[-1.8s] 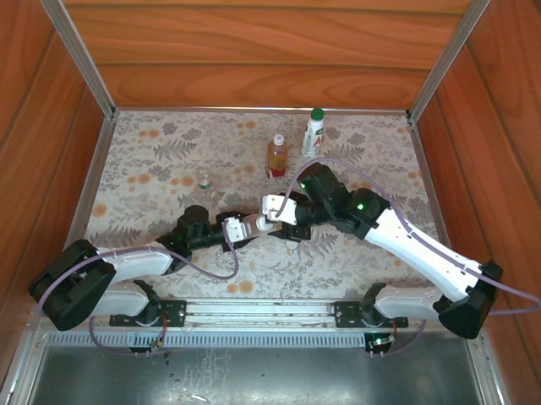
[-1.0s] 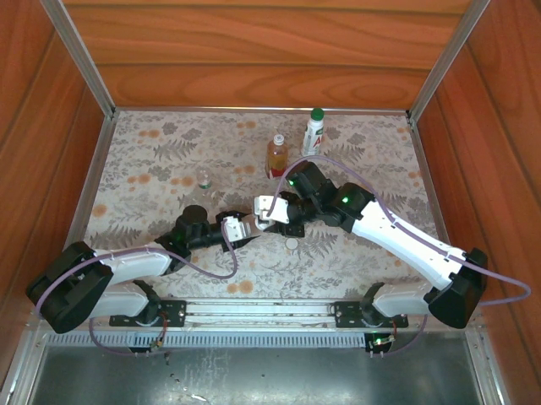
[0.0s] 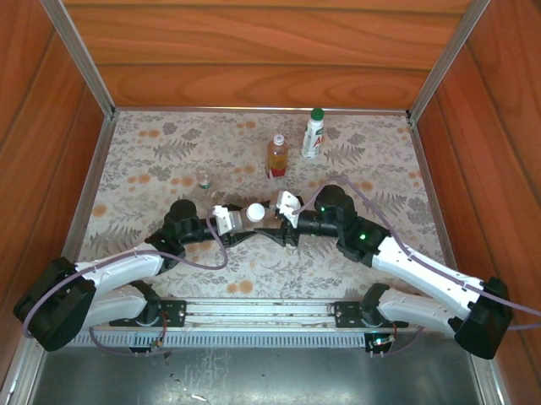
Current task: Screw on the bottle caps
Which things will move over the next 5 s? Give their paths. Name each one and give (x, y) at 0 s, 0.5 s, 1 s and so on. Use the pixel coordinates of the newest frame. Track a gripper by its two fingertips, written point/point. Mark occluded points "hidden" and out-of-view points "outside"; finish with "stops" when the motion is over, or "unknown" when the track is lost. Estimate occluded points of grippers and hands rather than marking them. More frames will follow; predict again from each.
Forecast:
clear bottle with green label: (255, 219) (261, 216) (273, 204) (304, 170) (313, 160) stops
small clear bottle: (205, 186) (205, 186) (205, 186) (205, 186) hidden hidden (205, 186) (205, 186) (205, 186) (223, 194) (240, 204)
robot's left gripper: (256, 213)/(259, 231) (258, 213)/(261, 231) (253, 201)/(265, 231) (255, 196)/(272, 222) (253, 194)/(272, 219) (217, 167)/(244, 186) (187, 164)/(216, 177) (190, 176)/(217, 186) (195, 185)/(217, 192) (217, 191)/(231, 200) (256, 210)/(262, 226)
robot's right gripper: (255, 230)/(261, 207) (247, 220)/(250, 206) (271, 191)/(281, 181) (315, 143)/(327, 141) (310, 141)/(324, 140) (307, 136)/(335, 130) (292, 152)/(318, 140) (289, 157)/(314, 144) (290, 158)/(315, 145) (295, 162)/(323, 152) (298, 181)/(325, 172)

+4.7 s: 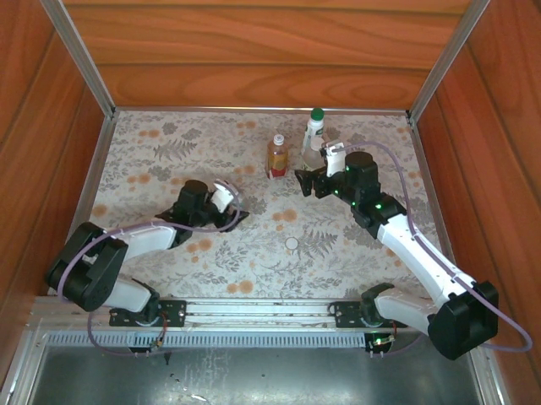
small clear bottle: (232, 198) (244, 206) (255, 214) stops
robot's left gripper: (238, 200)/(248, 213) (257, 208)/(264, 229) (251, 209)/(260, 234) (253, 206)/(262, 228) (256, 209)/(263, 226) stops
robot's right gripper: (296, 172)/(324, 162) (296, 184)/(323, 174) (294, 188)/(319, 178) (292, 189)/(316, 178) (293, 191)/(318, 182) (285, 221)/(309, 214) (285, 245)/(304, 239) (285, 246)/(299, 241) (287, 244)/(298, 240) (278, 221)/(289, 217) (258, 204)/(269, 199)

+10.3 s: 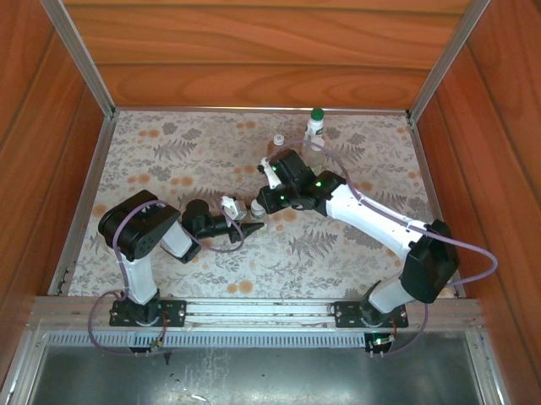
robot's right gripper: (258, 202)/(263, 199) (254, 202)/(266, 196) (251, 208)/(263, 202) (252, 210)/(261, 203) (252, 214)/(259, 203) (249, 209)/(264, 191) (249, 202)/(267, 194) (253, 207)/(269, 200) (252, 207)/(265, 201) (252, 210)/(263, 203) (253, 213)/(261, 204)

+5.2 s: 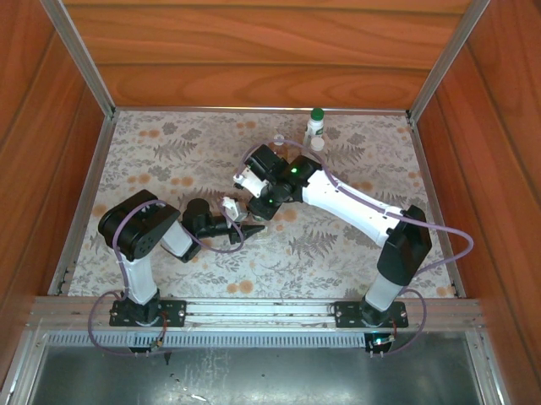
robot's right gripper: (254, 214)/(261, 204) (253, 211)/(262, 203) (250, 214)/(270, 200) (261, 198)/(270, 193) (259, 203)/(264, 201) (262, 215)/(266, 214) (261, 201)/(267, 198) (262, 214)/(267, 211) (265, 226)/(272, 199) (255, 219)/(254, 194) (251, 216)/(249, 200)

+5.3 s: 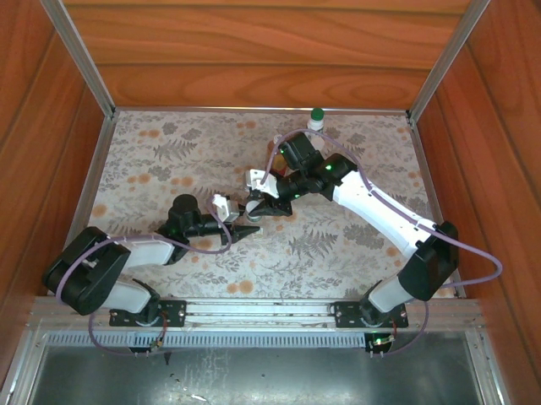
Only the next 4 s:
small clear bottle: (254, 216) (250, 204) (245, 203) (243, 209) (242, 212) stops
white bottle cap: (253, 207) (253, 195) (252, 197) hidden hidden hidden hidden hidden (254, 212)
robot's left gripper: (256, 212)/(259, 227) (250, 194)/(257, 208) (248, 192)/(256, 206) (244, 200)/(250, 216) (245, 202)/(250, 218) (244, 203)/(250, 219) (244, 202)/(250, 218) (245, 203)/(250, 219) (248, 207)/(253, 223)
robot's right gripper: (251, 214)/(250, 202) (249, 195)/(253, 185) (253, 193)/(266, 179) (260, 221)/(258, 193) (256, 220)/(251, 202) (254, 218)/(250, 201) (253, 217)/(250, 204) (250, 214)/(257, 203) (250, 226)/(265, 203)

